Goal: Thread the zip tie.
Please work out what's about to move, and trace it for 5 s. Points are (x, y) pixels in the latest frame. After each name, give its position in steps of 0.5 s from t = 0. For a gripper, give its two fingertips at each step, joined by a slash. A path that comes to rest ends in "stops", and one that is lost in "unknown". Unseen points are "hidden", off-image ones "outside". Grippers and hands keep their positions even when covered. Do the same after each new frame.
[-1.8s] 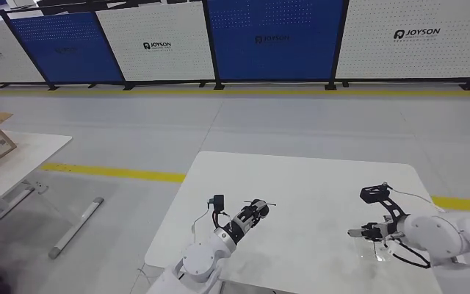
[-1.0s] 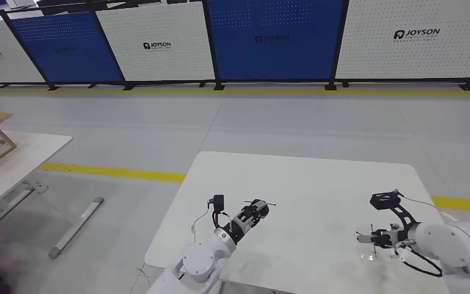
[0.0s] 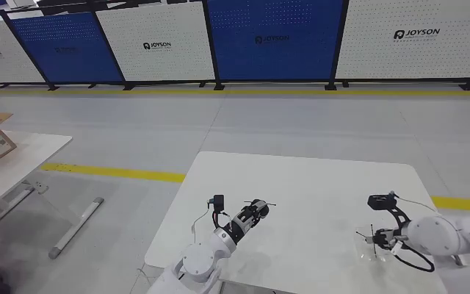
black zip tie: (373, 240) (373, 240) (373, 240) (373, 240) (372, 240) (371, 238) (373, 235) (370, 232) (381, 217) (388, 213) (402, 210)
robot's right gripper: (364, 241)/(382, 240) (366, 244)/(382, 244) (366, 245)/(377, 245) (366, 246)/(377, 246) (368, 245)/(375, 245) (371, 244)/(371, 244) (372, 234)/(372, 234) (371, 237)/(372, 237) (379, 216)/(380, 216) (381, 214)/(382, 214) (395, 209)/(395, 209)

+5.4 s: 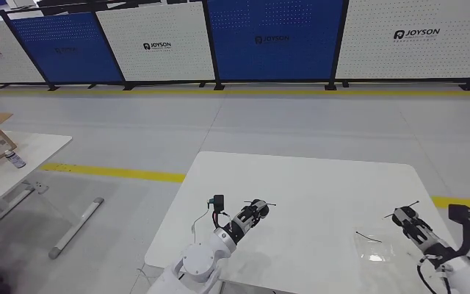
black zip tie: (260, 203) (260, 203) (273, 211) (272, 212) (261, 209) stops
black zip tie: (402, 209) (412, 208) (416, 208) (416, 208) (416, 208) (373, 207) (368, 208) (359, 220) (378, 217) (389, 216) (394, 220)
robot's left gripper: (265, 200)/(265, 199) (265, 200)/(265, 199) (278, 208)/(278, 208) (286, 213)/(286, 213) (267, 206)/(267, 206) stops
robot's right gripper: (395, 209)/(395, 209) (408, 205)/(408, 205) (408, 205)/(408, 205) (408, 205)/(408, 205) (408, 204)/(408, 205) (366, 204)/(367, 204) (363, 204)/(363, 204) (342, 220)/(343, 220) (359, 215)/(360, 215) (382, 212)/(383, 212) (390, 215)/(390, 215)

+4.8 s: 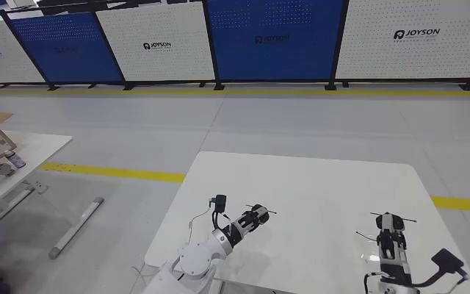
black zip tie: (261, 209) (261, 209) (261, 209) (261, 209) (261, 209) (264, 211) (271, 215) (276, 219) (280, 221) (283, 224) (283, 224)
black zip tie: (393, 217) (395, 224) (393, 226) (370, 226) (354, 224) (344, 219) (335, 219) (330, 219) (325, 220) (318, 221) (316, 221)
robot's left gripper: (267, 206)/(267, 206) (267, 206)/(267, 206) (267, 206)/(267, 206) (267, 206)/(267, 206) (267, 206)/(267, 206) (267, 206)/(267, 206) (267, 206)/(267, 206) (284, 218)/(284, 218) (287, 220)/(287, 220) stops
robot's right gripper: (387, 212)/(387, 212) (389, 218)/(389, 218) (387, 220)/(387, 220) (354, 223)/(354, 223) (345, 221)/(345, 221) (340, 219)/(340, 219) (323, 221)/(323, 222) (323, 218)/(323, 218) (314, 222)/(314, 222) stops

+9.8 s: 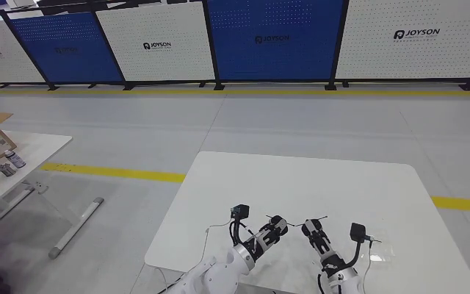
black zip tie: (311, 221) (316, 225) (319, 227) (316, 225) (312, 222) (312, 221) (312, 221) (314, 221) (316, 221) (318, 221) (310, 219)
robot's right gripper: (306, 220)/(306, 220) (310, 223)/(310, 223) (314, 225)/(314, 225) (307, 221)/(307, 222) (307, 221)/(307, 221) (306, 219)/(306, 219) (305, 219)/(306, 220) (304, 219)/(304, 219) (306, 219)/(306, 219) (312, 220)/(312, 220) (304, 218)/(304, 218)

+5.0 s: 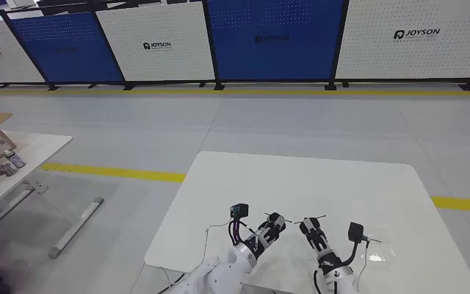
robot's left gripper: (284, 215)/(284, 215) (284, 215)/(284, 215) (284, 215)/(284, 215) (285, 215)/(285, 215) (290, 217)/(290, 217) (285, 217)/(292, 216) (289, 217)/(292, 217) (293, 218)/(293, 217) (293, 219)/(293, 219) (291, 218)/(291, 218) (289, 217)/(289, 217)

